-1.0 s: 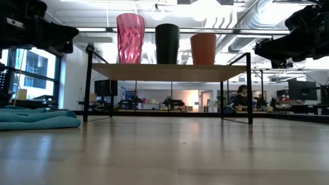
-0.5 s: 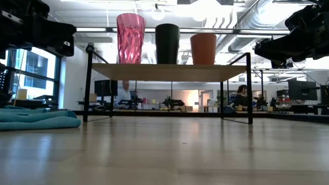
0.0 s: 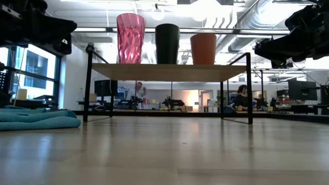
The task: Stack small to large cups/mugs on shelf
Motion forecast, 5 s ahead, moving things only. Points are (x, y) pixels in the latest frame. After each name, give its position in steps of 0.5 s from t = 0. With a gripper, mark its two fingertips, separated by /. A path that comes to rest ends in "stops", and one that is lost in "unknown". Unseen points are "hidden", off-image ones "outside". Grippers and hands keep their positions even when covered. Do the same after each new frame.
robot's left gripper: (81, 15)/(80, 14) (81, 13)/(80, 12) (80, 15)/(79, 15) (82, 24)/(81, 23) stops

